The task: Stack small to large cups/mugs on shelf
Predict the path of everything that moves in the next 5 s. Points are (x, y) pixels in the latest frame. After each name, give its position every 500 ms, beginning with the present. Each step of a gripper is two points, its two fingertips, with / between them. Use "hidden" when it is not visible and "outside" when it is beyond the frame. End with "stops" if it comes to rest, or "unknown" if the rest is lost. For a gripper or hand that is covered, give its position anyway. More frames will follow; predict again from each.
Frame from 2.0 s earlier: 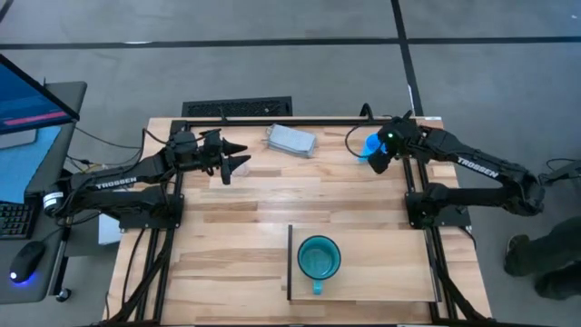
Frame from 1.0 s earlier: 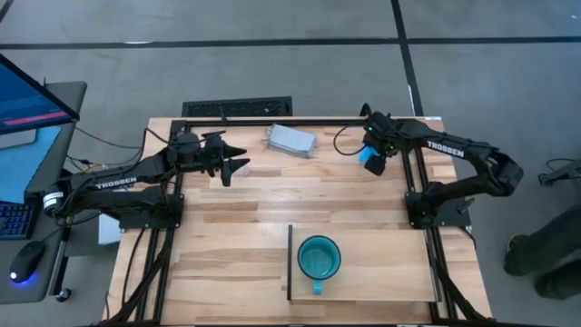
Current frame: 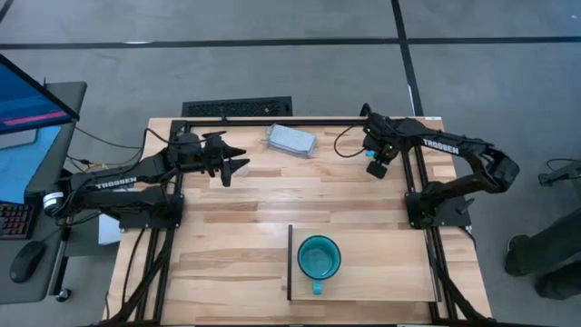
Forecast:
blue plastic mug: (377, 145) (380, 145) (385, 168) (378, 194) (370, 220) (368, 243) (370, 257) (368, 262) (365, 268) stops
robot's right gripper: (378, 159)/(378, 159) (382, 158)/(382, 158) (387, 181)/(387, 180) (391, 213)/(391, 213) (382, 232)/(381, 232) (383, 253)/(383, 252) (382, 264)/(381, 264) (381, 271)/(380, 270) (380, 276)/(378, 275) stops

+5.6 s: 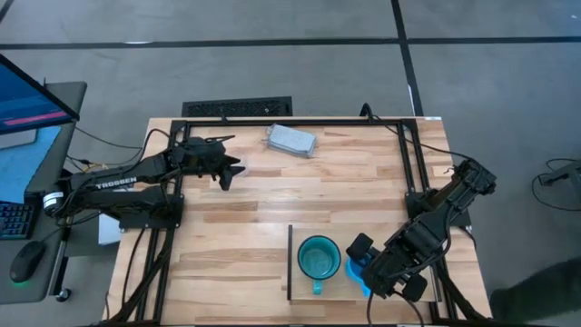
robot's right gripper: (378, 278)/(374, 275) (381, 280)/(372, 273) (381, 281)/(372, 273) (379, 281)/(372, 274) (379, 281)/(372, 274) (380, 281)/(371, 272) (379, 282)/(370, 272) (374, 287)/(365, 277) stops

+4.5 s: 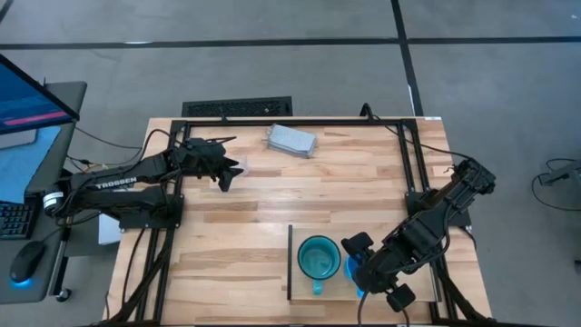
robot's left gripper: (239, 163)/(244, 169) (239, 163)/(244, 169) (239, 163)/(243, 169) (239, 163)/(244, 169) (239, 163)/(244, 169) (242, 157)/(246, 163) (246, 146)/(250, 155) (248, 139)/(251, 149) (241, 123)/(245, 131) (236, 117)/(240, 125) (218, 120)/(223, 127)
robot's right gripper: (370, 286)/(364, 279) (370, 286)/(364, 278) (373, 290)/(362, 274) (377, 287)/(365, 270) (380, 247)/(370, 227) (393, 195)/(389, 175) (380, 162)/(383, 143) (366, 135)/(374, 120) (370, 120)/(378, 109) (379, 125)/(387, 114) (386, 130)/(394, 119)

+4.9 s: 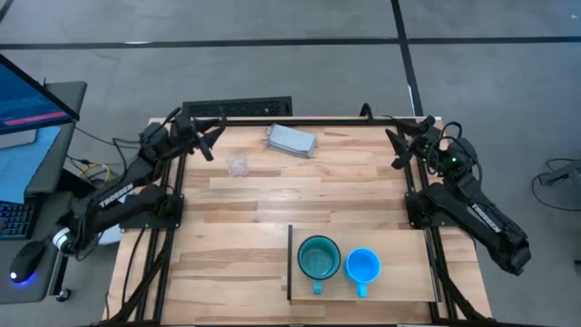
robot's left gripper: (220, 119)/(225, 126) (219, 123)/(224, 129) (219, 124)/(224, 130) (222, 128)/(226, 135) (226, 137)/(231, 143) (226, 136)/(231, 142) (225, 136)/(232, 142) (223, 135)/(231, 144) (228, 140)/(236, 149) (231, 145)/(238, 155) (228, 147)/(235, 157)

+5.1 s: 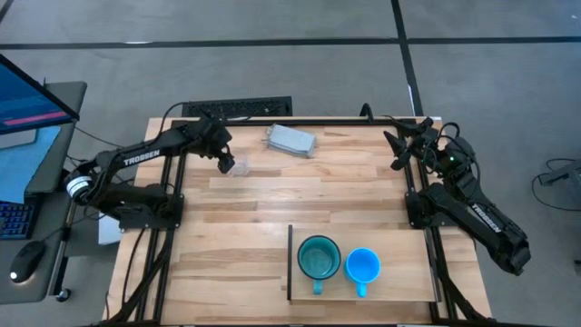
small clear cup: (238, 166) (238, 166) (238, 166) (249, 166) (280, 168) (310, 172) (320, 179) (320, 185) (319, 188) stops
robot's left gripper: (226, 147)/(234, 157) (225, 149)/(233, 159) (229, 154)/(236, 163) (242, 153)/(243, 153) (275, 157)/(275, 157) (312, 156)/(312, 156) (321, 166)/(321, 166) (318, 173)/(318, 173) (318, 175)/(318, 175) (320, 177)/(320, 178) (322, 176)/(323, 182)

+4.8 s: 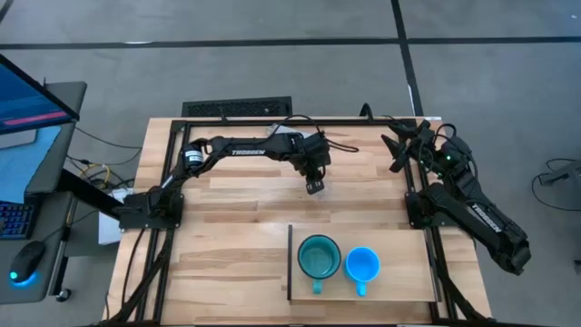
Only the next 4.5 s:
robot's left gripper: (320, 176)/(321, 180) (329, 176)/(330, 183) (323, 165)/(325, 172) (318, 143)/(320, 151) (305, 110)/(307, 118) (265, 97)/(268, 104) (238, 129)/(241, 135) (224, 144)/(227, 150) (223, 153)/(225, 159) (223, 154)/(225, 159)

